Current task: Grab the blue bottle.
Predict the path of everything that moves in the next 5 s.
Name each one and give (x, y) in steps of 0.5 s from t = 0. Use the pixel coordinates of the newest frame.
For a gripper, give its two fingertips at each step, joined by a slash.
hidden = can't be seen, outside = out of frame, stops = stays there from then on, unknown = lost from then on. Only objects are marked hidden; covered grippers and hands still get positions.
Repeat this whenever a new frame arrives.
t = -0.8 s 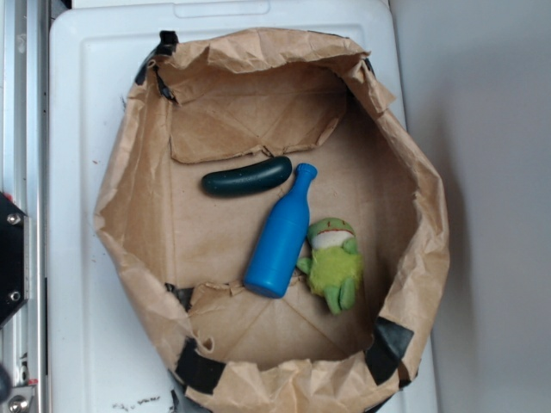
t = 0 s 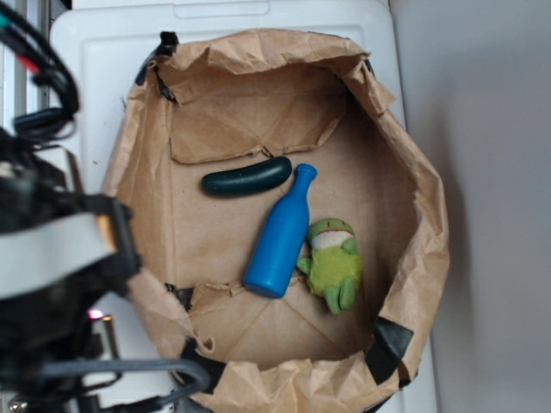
blue bottle: (281, 236) (281, 236) (281, 236) (281, 236) (281, 236) (281, 236) (281, 236) (281, 236) (281, 236) (287, 237) (317, 244)
green plush frog: (333, 263) (333, 263) (333, 263) (333, 263) (333, 263) (333, 263) (333, 263) (333, 263) (333, 263) (340, 261) (372, 248)
black robot gripper: (90, 215)/(103, 318) (90, 220)/(109, 322) (90, 226)/(114, 326) (122, 220)/(154, 310) (174, 206)/(217, 282) (227, 193)/(281, 254) (258, 183)/(319, 235) (258, 183)/(319, 235) (247, 202)/(304, 250) (256, 219)/(312, 269) (277, 232)/(337, 281)

